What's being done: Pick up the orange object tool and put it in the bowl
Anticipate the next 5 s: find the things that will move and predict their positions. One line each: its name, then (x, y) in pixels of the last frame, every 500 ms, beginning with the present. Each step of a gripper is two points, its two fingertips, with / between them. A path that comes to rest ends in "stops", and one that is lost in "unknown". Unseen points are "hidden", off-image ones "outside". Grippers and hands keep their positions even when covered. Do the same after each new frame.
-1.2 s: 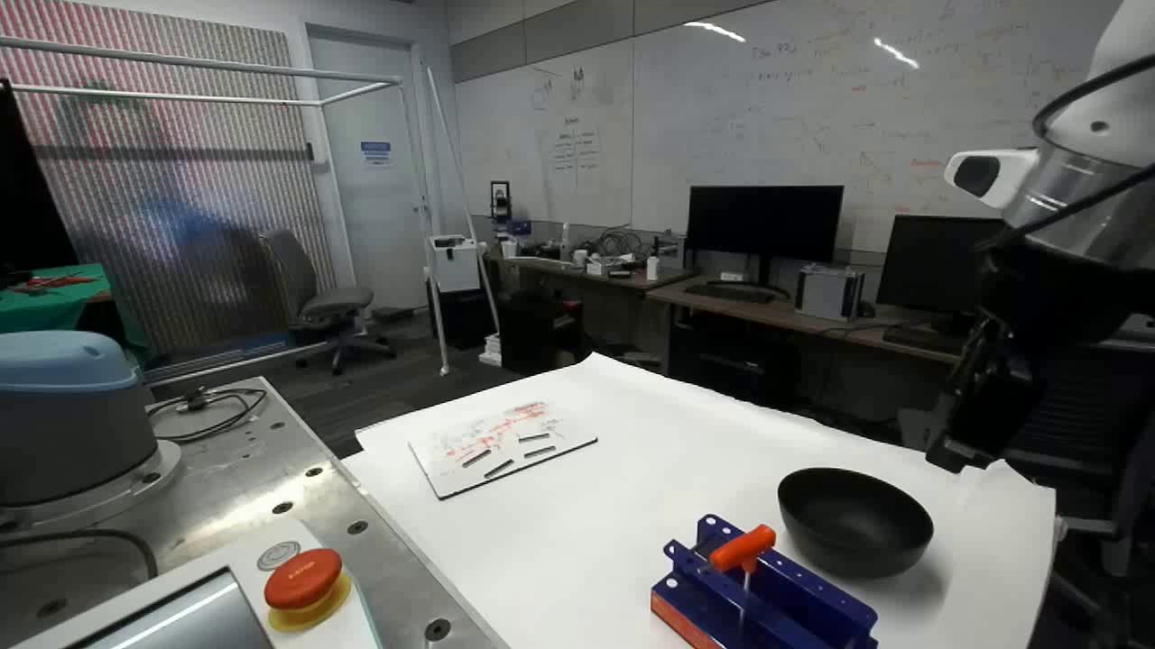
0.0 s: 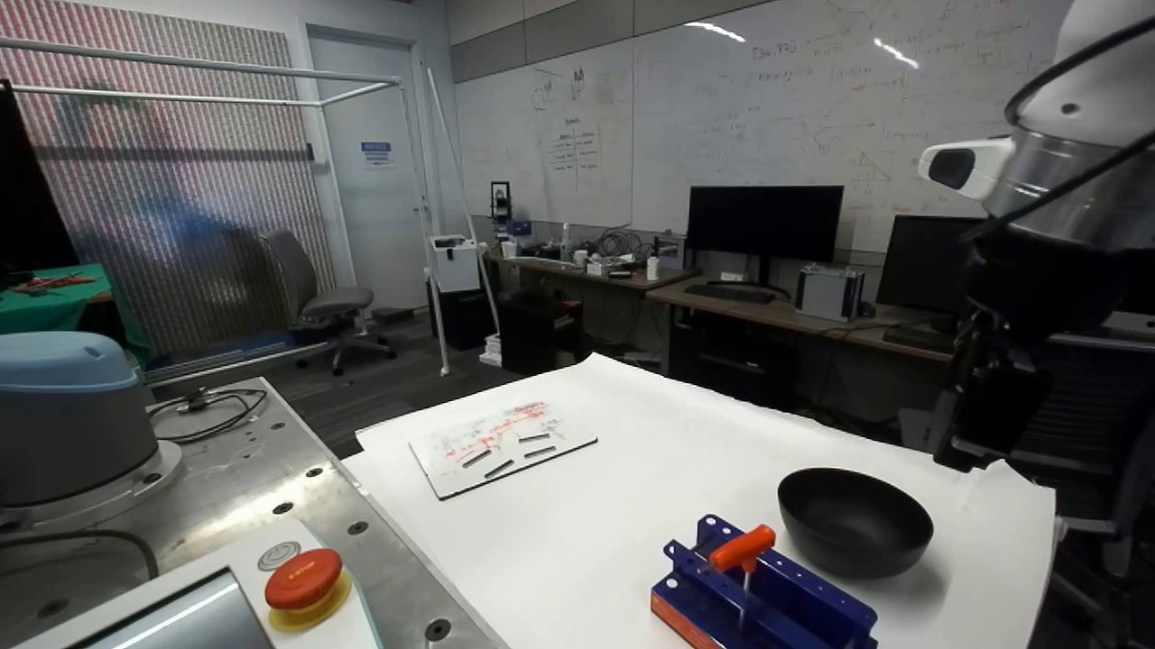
orange T-handle hex key: (742, 564) (742, 564) (742, 564) (742, 565) (738, 569) (733, 549) (726, 500) (720, 451) (740, 374) (810, 373) (863, 437)
blue metal tool holder: (760, 599) (760, 599) (760, 599) (760, 599) (765, 607) (762, 609) (750, 605) (739, 601) stops
gripper: (951, 392)/(949, 461) (842, 370)/(842, 436) (758, 454)/(775, 527) (742, 503)/(774, 572) (748, 558)/(769, 592) (752, 574)/(761, 589) (741, 549)/(749, 563) (732, 461)/(740, 474) (756, 370)/(758, 381) (831, 371)/(830, 381) (883, 443)/(881, 452)

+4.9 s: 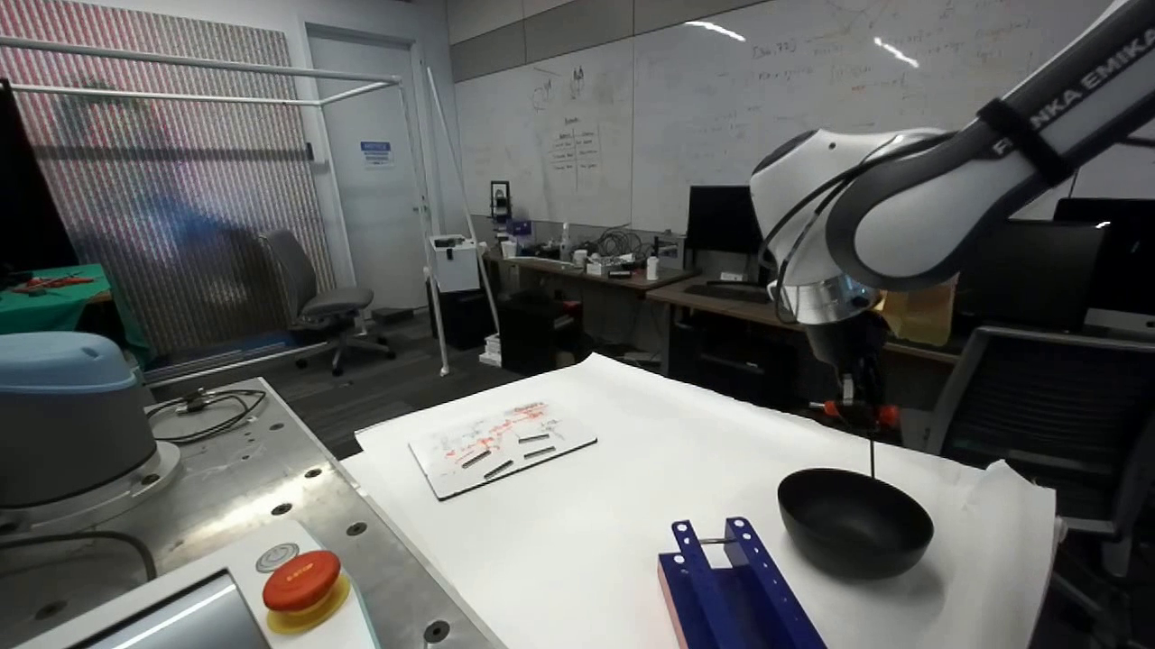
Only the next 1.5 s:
orange T-handle hex key: (863, 427) (844, 488) (780, 505) (789, 499)
gripper: (881, 431)/(879, 440) (879, 493)/(876, 504) (866, 475)/(856, 508) (845, 425)/(833, 458)

